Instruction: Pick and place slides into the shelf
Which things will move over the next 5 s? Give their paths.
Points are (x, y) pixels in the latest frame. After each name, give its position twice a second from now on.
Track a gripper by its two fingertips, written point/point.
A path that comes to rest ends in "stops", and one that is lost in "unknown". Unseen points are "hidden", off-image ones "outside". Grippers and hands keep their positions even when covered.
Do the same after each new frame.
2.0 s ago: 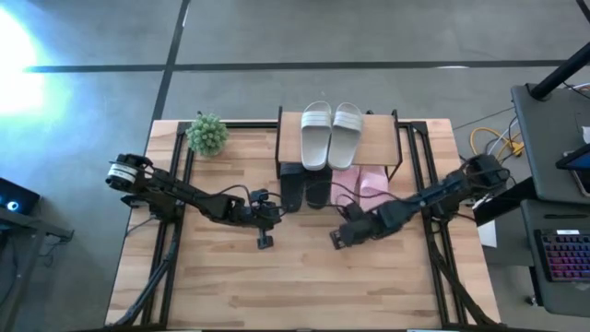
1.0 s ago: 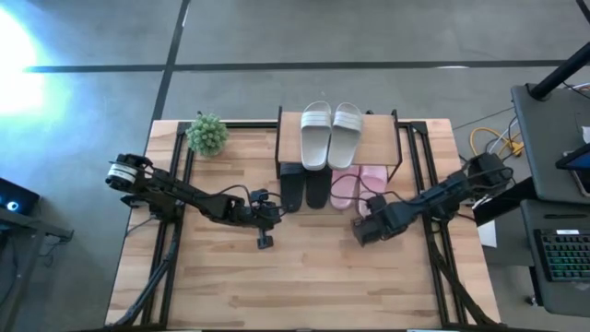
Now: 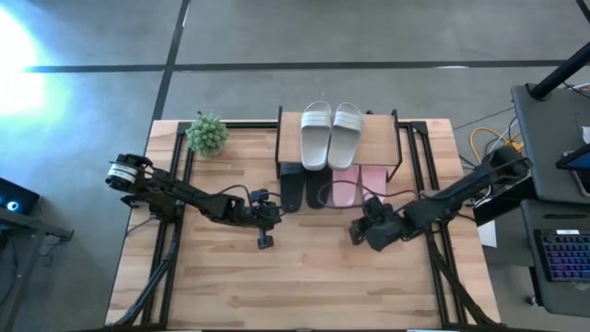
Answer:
black slide sandal: (292, 186) (292, 186) (292, 186) (292, 186) (292, 180) (292, 173) (291, 166) stops
black slide sandal: (318, 183) (318, 183) (318, 183) (318, 183) (318, 183) (318, 183) (318, 183) (318, 172) (318, 167) stops
robot's left gripper: (282, 221)/(282, 221) (283, 219)/(283, 219) (283, 219)/(283, 219) (288, 220)/(288, 220) (294, 201)/(294, 201) (296, 196)/(296, 196) (286, 215)/(286, 215) (278, 218)/(278, 218) (279, 218)/(279, 218) (282, 207)/(282, 207) (287, 205)/(287, 205)
robot's right gripper: (353, 221)/(353, 221) (340, 216)/(340, 216) (340, 201)/(340, 201) (331, 211)/(331, 211) (330, 211)/(330, 211) (330, 212)/(330, 212) (321, 222)/(321, 222) (314, 208)/(314, 207) (312, 191)/(312, 191) (304, 206)/(304, 205) (344, 214)/(344, 214)

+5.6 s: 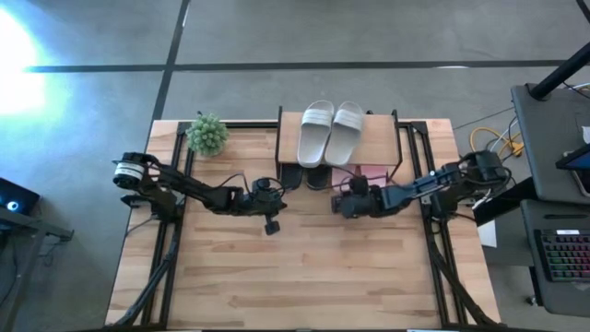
pink slide sandal: (373, 180) (373, 180) (373, 180) (373, 177) (372, 167) stops
robot's left gripper: (287, 206)/(287, 206) (287, 206)/(287, 206) (287, 206)/(287, 206) (287, 206)/(287, 206) (287, 206)/(287, 206) (288, 212)/(288, 212) (298, 182)/(298, 182) (293, 145)/(293, 145) (301, 147)/(301, 147) (306, 147)/(306, 147) (306, 145)/(306, 145)
robot's right gripper: (342, 194)/(342, 194) (337, 201)/(337, 201) (369, 210)/(369, 210) (377, 204)/(377, 204) (372, 192)/(372, 192) (364, 194)/(364, 194) (346, 190)/(347, 190) (360, 155)/(360, 155) (365, 156)/(365, 156) (368, 156)/(368, 156) (374, 134)/(374, 134)

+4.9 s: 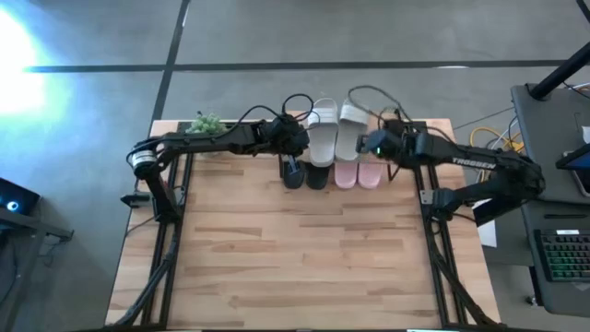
robot's left gripper: (307, 146)/(307, 146) (300, 139)/(300, 139) (298, 135)/(298, 135) (298, 134)/(298, 134) (301, 124)/(301, 124) (306, 125)/(306, 125) (305, 121)/(305, 121) (288, 130)/(288, 130) stops
robot's right gripper: (374, 140)/(374, 140) (371, 124)/(371, 124) (368, 120)/(368, 120) (369, 122)/(369, 122) (374, 124)/(374, 124) (365, 134)/(365, 134) (361, 142)/(361, 142) (352, 135)/(355, 131) (353, 132)/(358, 122) (350, 123)/(354, 112) (355, 118)/(357, 115)

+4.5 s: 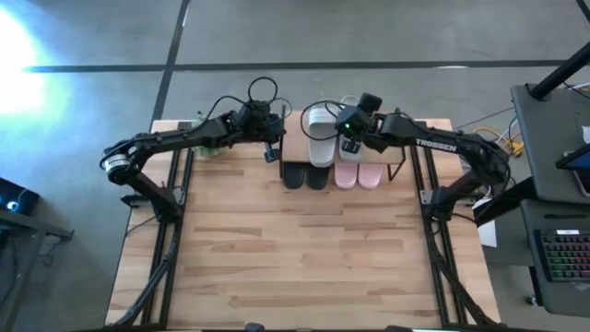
white slide sandal: (351, 129) (352, 130) (355, 134) (354, 135) (353, 135) (353, 135) (353, 136) (354, 141) (355, 143) stops
robot's right gripper: (350, 123)/(354, 112) (355, 118)/(357, 115) (358, 121)/(358, 120) (355, 123)/(355, 123) (353, 123)/(355, 120) (353, 126)/(356, 120) (354, 132)/(358, 125) (353, 145)/(358, 138) (358, 139)/(363, 132) (367, 137)/(373, 133) (382, 158)/(382, 157)

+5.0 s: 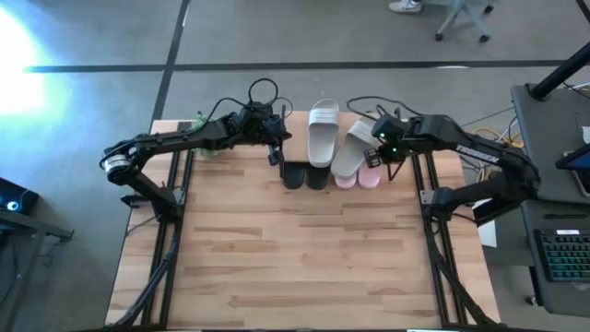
white slide sandal: (356, 146) (350, 142) (351, 140) (351, 139) (351, 139) (351, 139) (351, 135) stops
robot's left gripper: (290, 134)/(290, 134) (290, 135)/(290, 135) (290, 135)/(290, 135) (291, 139)/(291, 139) (312, 151)/(312, 151) (319, 145)/(319, 145) (321, 150)/(321, 150) (322, 149)/(322, 149) (319, 142)/(319, 142) (294, 161)/(294, 161) (252, 155)/(252, 155)
robot's right gripper: (382, 158)/(382, 157) (371, 145)/(371, 145) (377, 140)/(377, 140) (364, 174)/(364, 174) (361, 185)/(361, 185) (351, 181)/(351, 181) (353, 171)/(353, 171) (350, 167)/(350, 167) (355, 168)/(355, 168) (369, 175)/(369, 175) (390, 174)/(390, 174)

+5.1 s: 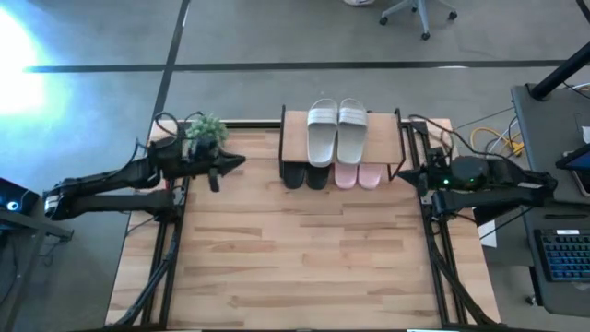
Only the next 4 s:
robot's left gripper: (245, 156)/(245, 156) (239, 175)/(239, 175) (235, 184)/(235, 184) (236, 185)/(236, 185) stops
robot's right gripper: (394, 175)/(394, 175) (401, 177)/(401, 176) (387, 186)/(387, 185) (374, 200)/(374, 200) stops

